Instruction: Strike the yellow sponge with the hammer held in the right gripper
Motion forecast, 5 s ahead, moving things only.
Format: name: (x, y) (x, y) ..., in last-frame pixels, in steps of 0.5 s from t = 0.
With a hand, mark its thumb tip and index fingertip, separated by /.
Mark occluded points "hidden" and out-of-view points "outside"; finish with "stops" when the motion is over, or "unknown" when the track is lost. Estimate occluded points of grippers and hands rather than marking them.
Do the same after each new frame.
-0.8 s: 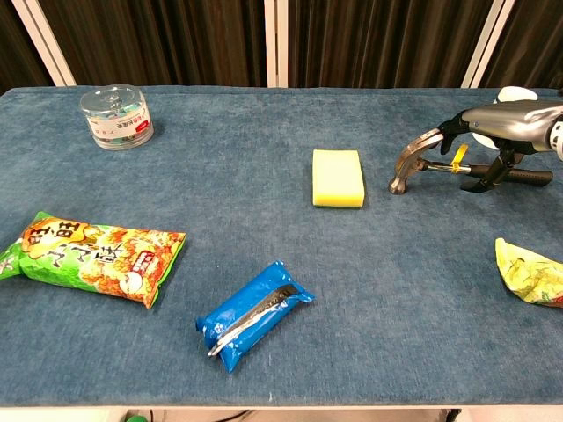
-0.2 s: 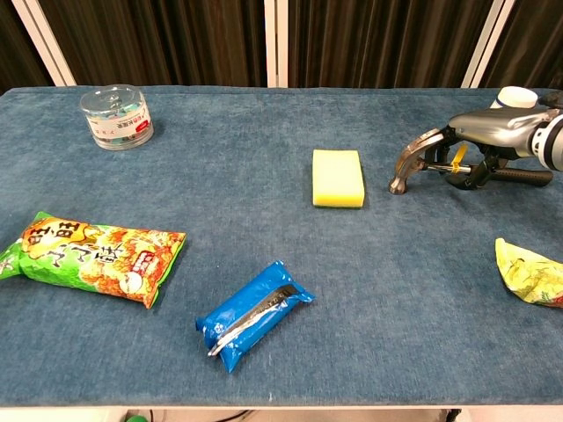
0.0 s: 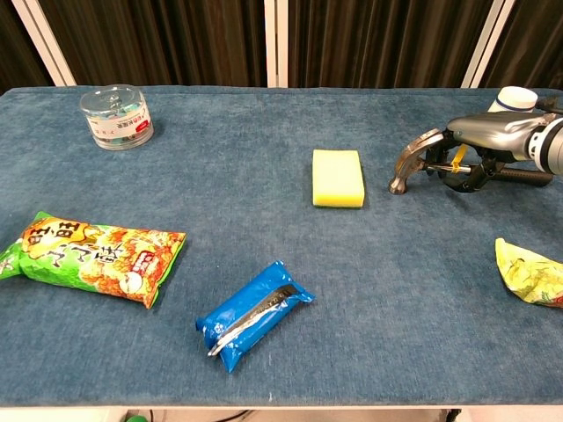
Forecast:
claw hammer with black handle: (464, 168) (464, 168) (464, 161) (457, 139) (445, 125) (420, 137) (404, 130) (401, 138) (428, 122) (421, 133) (425, 143)
five-fingered robot hand: (444, 179)/(429, 171) (446, 175)/(437, 173) (444, 171)/(435, 173) (440, 149)/(428, 152) (429, 135)/(416, 140) (401, 149)/(390, 155) (387, 139)/(376, 147) (383, 146)/(372, 154) (410, 130)/(400, 136) (402, 142)/(394, 147) (453, 138)/(439, 62)

